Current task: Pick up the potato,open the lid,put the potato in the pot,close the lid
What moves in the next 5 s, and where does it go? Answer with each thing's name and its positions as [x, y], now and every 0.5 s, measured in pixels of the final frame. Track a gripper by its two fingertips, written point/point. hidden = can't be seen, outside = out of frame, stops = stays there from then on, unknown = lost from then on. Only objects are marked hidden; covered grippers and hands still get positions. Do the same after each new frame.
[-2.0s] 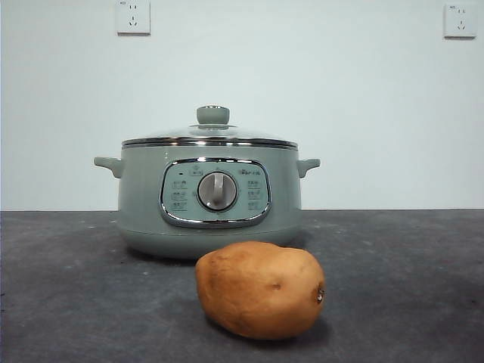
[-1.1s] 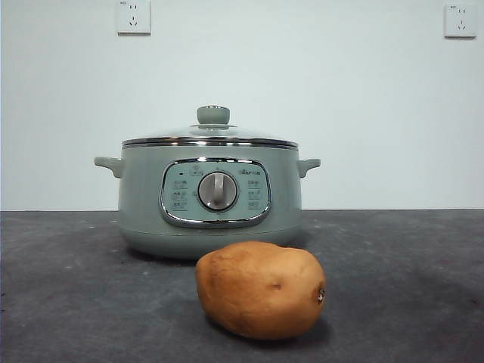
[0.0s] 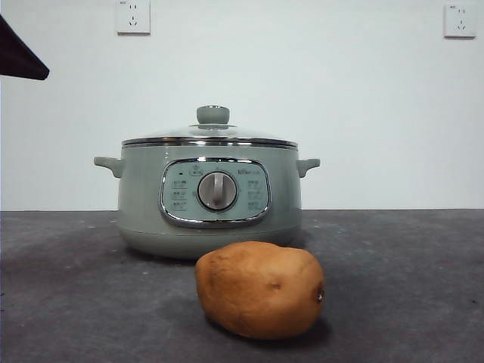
brown potato: [260, 290] [260, 290] [260, 290] [260, 290] [261, 291] [279, 246] [343, 74] [399, 37] [406, 35] [397, 32] [377, 31]
left gripper: [48, 73]/[45, 78] [35, 78]/[17, 105] [48, 52]/[7, 129] [48, 52]/[7, 129] [48, 52]/[7, 128] [63, 52]/[19, 122] [113, 55]/[62, 102] [213, 61]/[164, 85] [237, 107]/[189, 117] [241, 119]/[196, 124] [227, 114]/[201, 115]
right gripper: outside [379, 54]/[425, 112] [289, 87]/[362, 149] [241, 198]/[324, 218] [213, 292]/[300, 271] [250, 273]/[323, 239] [314, 90]/[399, 71] [378, 45]/[440, 29] [380, 42]/[444, 26] [365, 41]/[436, 25] [342, 41]/[417, 26]

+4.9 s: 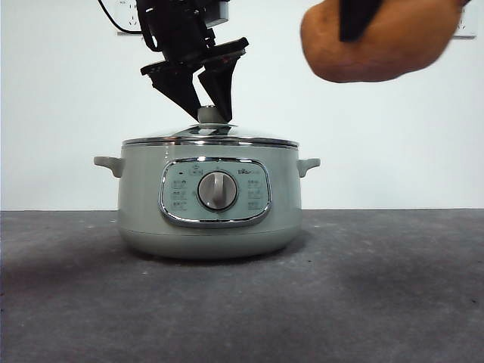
brown potato: [382, 31] [343, 33] [221, 99] hidden hidden hidden hidden hidden hidden hidden hidden
glass lid with green knob: [211, 132] [201, 80] [106, 81] [63, 83] [67, 83] [105, 84] [162, 83] [193, 102] [204, 126] [216, 130] [210, 132]
left gripper: [228, 121]/[202, 122] [217, 62]/[191, 65] [125, 65]/[100, 63] [81, 69]/[55, 68] [84, 68]/[58, 68] [123, 66]/[96, 66] [179, 61]/[151, 60] [211, 79]/[182, 77] [223, 107]/[193, 104] [231, 115]/[204, 119] [226, 122]/[200, 122]
right gripper: [347, 40]/[422, 23] [309, 49]/[382, 41] [196, 108]/[243, 110] [190, 172]/[233, 175] [182, 173]/[240, 179] [226, 74]/[260, 79] outside outside outside outside outside

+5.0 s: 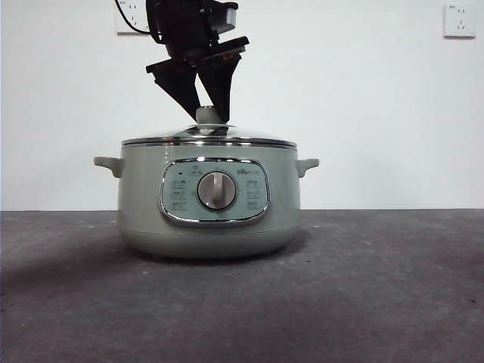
left gripper: [226, 122]/[200, 122] [234, 124]/[193, 125] [234, 109]/[187, 116] outside outside outside outside outside outside outside outside

